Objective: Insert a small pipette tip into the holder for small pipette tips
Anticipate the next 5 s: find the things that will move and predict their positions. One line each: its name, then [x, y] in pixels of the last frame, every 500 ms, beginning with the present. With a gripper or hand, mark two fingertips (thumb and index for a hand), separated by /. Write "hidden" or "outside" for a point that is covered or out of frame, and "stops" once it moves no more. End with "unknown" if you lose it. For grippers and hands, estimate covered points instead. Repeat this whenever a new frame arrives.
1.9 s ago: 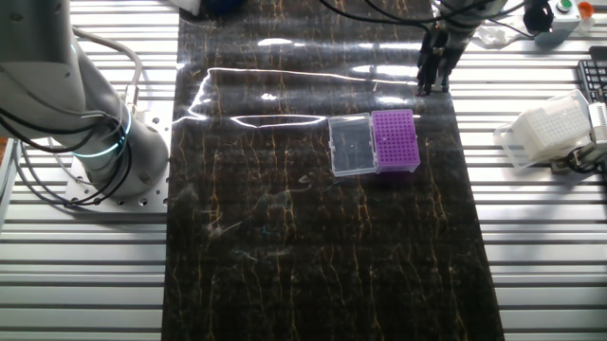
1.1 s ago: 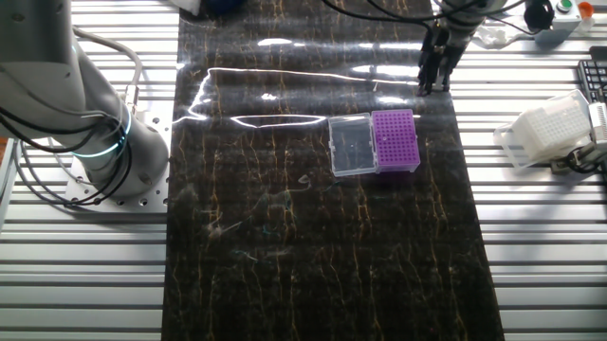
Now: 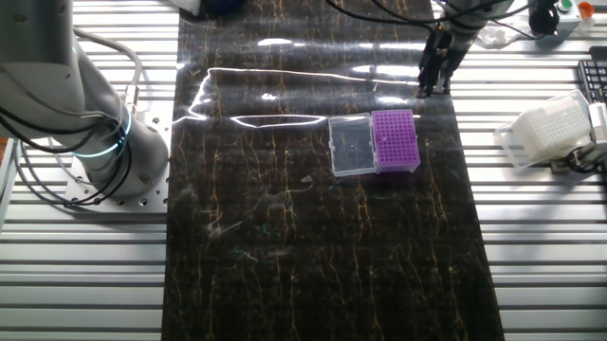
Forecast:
gripper: [419, 97]/[419, 97] [420, 98]/[420, 98] [420, 97]/[420, 97] [419, 92]/[419, 92] [419, 80]/[419, 80] [413, 73]/[413, 73] [414, 73]/[414, 73] [414, 72]/[414, 72] [413, 73]/[413, 73] [408, 75]/[408, 75] [401, 70]/[401, 70]

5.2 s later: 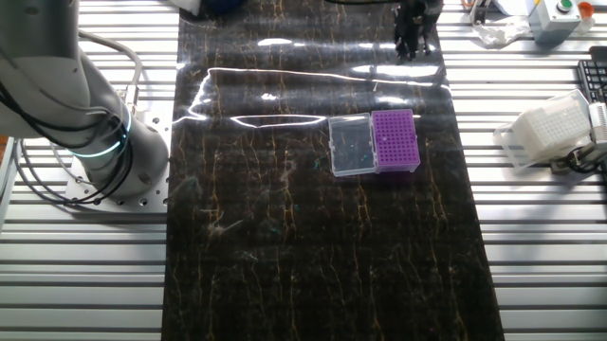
small clear pipette tip: [376, 86] [376, 86] [376, 86] [376, 86] [376, 86] [376, 86] [376, 86] [376, 86] [376, 86] [376, 86] [375, 73]
gripper: [398, 66]/[398, 66] [394, 65]/[394, 65] [391, 67]/[391, 67] [383, 72]/[387, 78] [383, 76]/[384, 76] [380, 73]/[387, 78] [375, 78]/[383, 83] [377, 83]/[385, 87] [377, 85]/[384, 88] [375, 90]/[383, 93] [375, 92]/[383, 95]

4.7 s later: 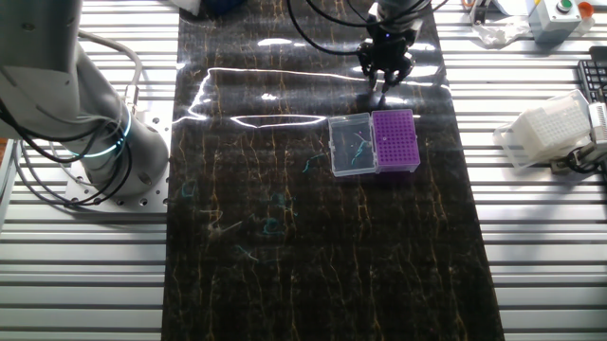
small clear pipette tip: [376, 86] [375, 63] [374, 41] [373, 18] stops
gripper: [375, 90]/[383, 93] [375, 93]/[383, 96] [375, 92]/[383, 95] [380, 88]/[388, 92] [384, 81]/[390, 86] [395, 71]/[401, 78] [401, 69]/[407, 75] [407, 68]/[412, 73] [410, 69]/[415, 75] stops

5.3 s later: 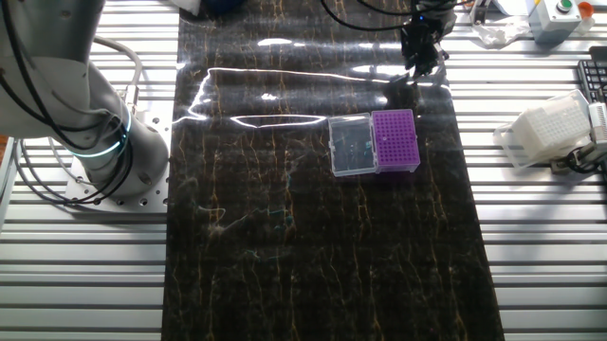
small clear pipette tip: [373, 18] [373, 18] [373, 18] [373, 18] [373, 18] [373, 18] [373, 18] [373, 18] [373, 18] hidden [381, 94]
human hand: outside outside outside outside outside outside outside outside [382, 21]/[372, 29] [389, 61]/[381, 66] [442, 73]/[431, 76]
gripper: [409, 75]/[415, 81] [408, 77]/[413, 83] [407, 81]/[408, 81] [408, 79]/[408, 79] [406, 72]/[409, 76] [408, 67]/[412, 72] [420, 54]/[420, 54] [419, 49]/[419, 49] [419, 47]/[419, 47] [415, 44]/[415, 44] [414, 44]/[414, 44]

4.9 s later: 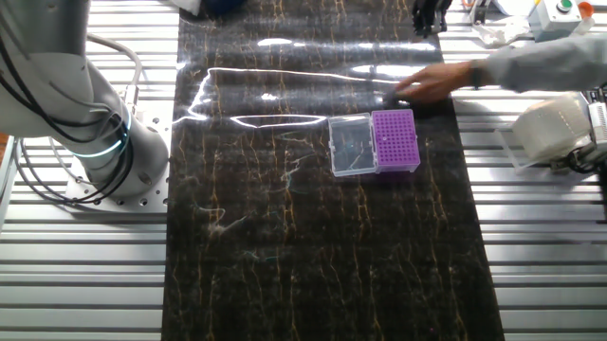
human hand: [404, 87]/[394, 90] [556, 31]/[544, 33] outside outside outside outside outside outside outside outside outside
gripper: [414, 44]/[414, 44] [411, 46]/[411, 46] [398, 61]/[398, 61] [389, 79]/[389, 79] [386, 86]/[386, 86] [379, 87]/[379, 87] [378, 88]/[378, 88] [379, 88]/[379, 88] [380, 87]/[379, 92] [379, 90]/[379, 95] [378, 94]/[378, 94]

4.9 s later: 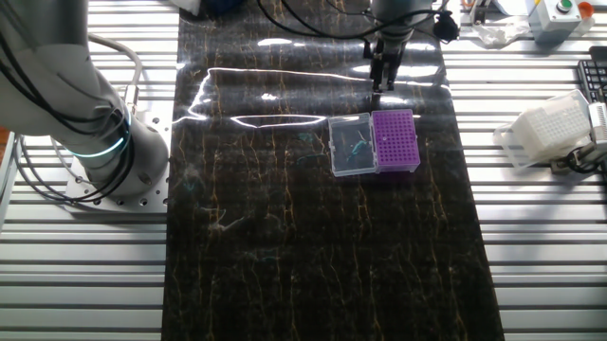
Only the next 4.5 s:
small clear pipette tip: [381, 94] [381, 94] [381, 94] [381, 94] [381, 94] [381, 94] [379, 94] [379, 91] [378, 84] [378, 77]
gripper: [379, 94]/[379, 94] [378, 92]/[378, 96] [378, 92]/[377, 99] [376, 94]/[376, 101] [374, 96]/[374, 101] [374, 99]/[374, 100] [374, 95]/[374, 97] [373, 92]/[373, 93] [372, 86]/[372, 87] [373, 78]/[373, 79]

